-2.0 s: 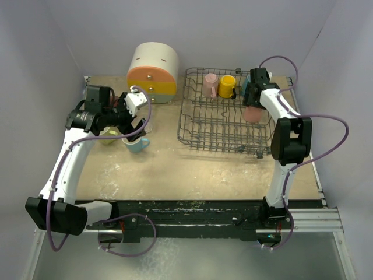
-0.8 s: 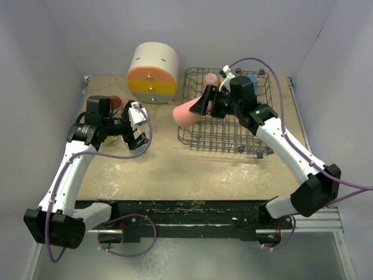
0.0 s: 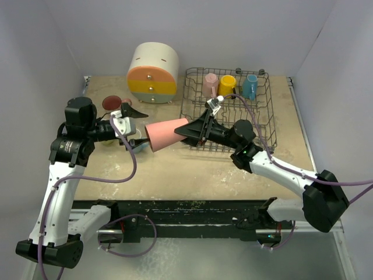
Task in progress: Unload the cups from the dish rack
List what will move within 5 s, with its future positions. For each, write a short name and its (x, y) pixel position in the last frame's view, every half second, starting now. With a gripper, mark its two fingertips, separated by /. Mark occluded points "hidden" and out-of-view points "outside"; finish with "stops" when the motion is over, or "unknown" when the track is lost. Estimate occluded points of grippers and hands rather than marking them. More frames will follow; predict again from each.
salmon plastic tumbler: (166, 134) (161, 134) (154, 128) (157, 125) (159, 130) (161, 135) stops
robot's left gripper: (149, 116)/(153, 138) (151, 126)/(151, 126) (144, 125)/(144, 125) (153, 121)/(154, 122) (156, 123)/(156, 123) (156, 118)/(159, 131) (149, 88)/(158, 110) (148, 106)/(158, 126) (148, 107)/(158, 127) stops
robot's right gripper: (175, 130)/(174, 136) (170, 132)/(168, 138) (203, 108)/(212, 117) (225, 105)/(241, 115) (227, 107)/(243, 117) (226, 108)/(243, 117) (220, 87)/(237, 92) (213, 87)/(225, 88) (208, 93)/(217, 93) (209, 94)/(211, 94) (209, 90)/(211, 90)

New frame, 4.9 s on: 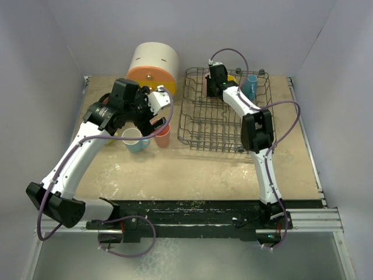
pink faceted mug: (212, 85) (205, 65) (197, 98) (182, 116) (172, 120) (172, 130) (169, 154) (177, 171) (195, 178) (204, 176) (206, 174)
robot's left gripper: (147, 107)/(158, 128) (148, 110)/(159, 130) (158, 104)/(167, 127) (156, 101)/(163, 126) (159, 107)/(163, 123) (158, 116)/(159, 116) (168, 146)/(168, 146) (174, 159)/(174, 160) (197, 166)/(197, 167) (205, 156)/(202, 168) (198, 118)/(198, 140)
robot's right gripper: (209, 93)/(211, 93) (205, 71)/(208, 71) (196, 110)/(198, 110) (181, 129)/(182, 130) (170, 131)/(169, 133) (172, 131)/(168, 139) (223, 107)/(238, 117) (235, 99)/(254, 108) (234, 90)/(253, 96) (229, 89)/(243, 91) (229, 86)/(238, 87)

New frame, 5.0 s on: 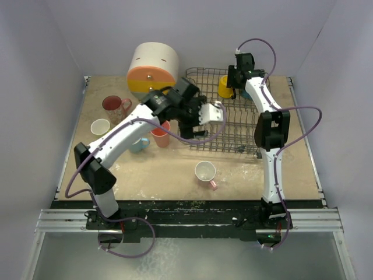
yellow mug with black handle: (227, 86) (227, 86) (227, 86) (227, 78) (216, 86) (195, 115) (183, 121) (174, 125) (171, 131) (164, 161) (171, 173)
robot's left gripper: (196, 115)/(196, 138) (174, 105)/(178, 128) (172, 107)/(176, 129) (167, 111)/(172, 133) (164, 107)/(168, 130) (167, 101)/(171, 127) (166, 99)/(170, 123) (167, 102)/(170, 117) (167, 116)/(167, 117) (164, 152)/(164, 153) (173, 164)/(173, 165)
robot's right gripper: (229, 86)/(238, 87) (228, 88)/(237, 88) (228, 94)/(234, 94) (229, 92)/(231, 92) (217, 72)/(219, 72) (196, 127)/(197, 128) (185, 134)/(184, 135) (173, 140)/(172, 141) (176, 134)/(171, 143) (217, 95)/(230, 105) (241, 82)/(260, 89)

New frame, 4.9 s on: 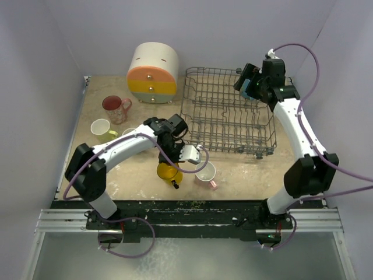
yellow mug with black handle: (170, 173) (177, 174) stops
blue mug with yellow flower: (250, 87) (250, 87) (250, 87) (249, 87) (248, 86) (239, 67) (207, 84) (196, 112) (184, 121) (174, 126) (167, 136)
robot's left gripper: (171, 164)/(171, 165) (177, 161)/(176, 167) (183, 138)/(181, 159) (178, 113)/(180, 137) (176, 114)/(179, 137) (165, 110)/(169, 133) (157, 107)/(163, 131) (159, 103)/(165, 130) (160, 102)/(166, 127) (164, 105)/(168, 122) (164, 117)/(164, 118)
robot's right gripper: (236, 86)/(254, 94) (247, 85)/(264, 91) (246, 87)/(260, 91) (246, 90)/(255, 92) (247, 91)/(250, 92) (241, 76)/(244, 76) (211, 87)/(214, 87) (198, 122)/(198, 123) (188, 131)/(188, 132) (178, 135)/(177, 136) (178, 133)/(175, 140)

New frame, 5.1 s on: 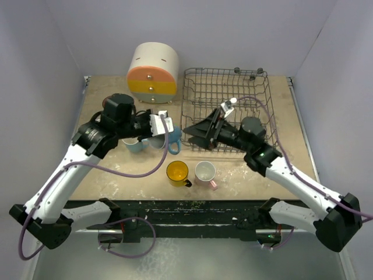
blue mug with yellow flower: (166, 138) (148, 168) stops
robot's left gripper: (161, 125)/(162, 126) (147, 158)/(147, 158) (147, 156)/(147, 165) (147, 135)/(151, 156) (117, 130)/(136, 140) (115, 136)/(135, 143) (117, 149)/(136, 155) (113, 148)/(133, 153) (110, 150)/(131, 153) stops
robot's right gripper: (185, 129)/(189, 138) (216, 126)/(234, 133) (223, 130)/(243, 136) (232, 128)/(253, 134) (252, 132)/(274, 140) (262, 132)/(284, 141) (264, 140)/(285, 150) (257, 144)/(278, 149) stops

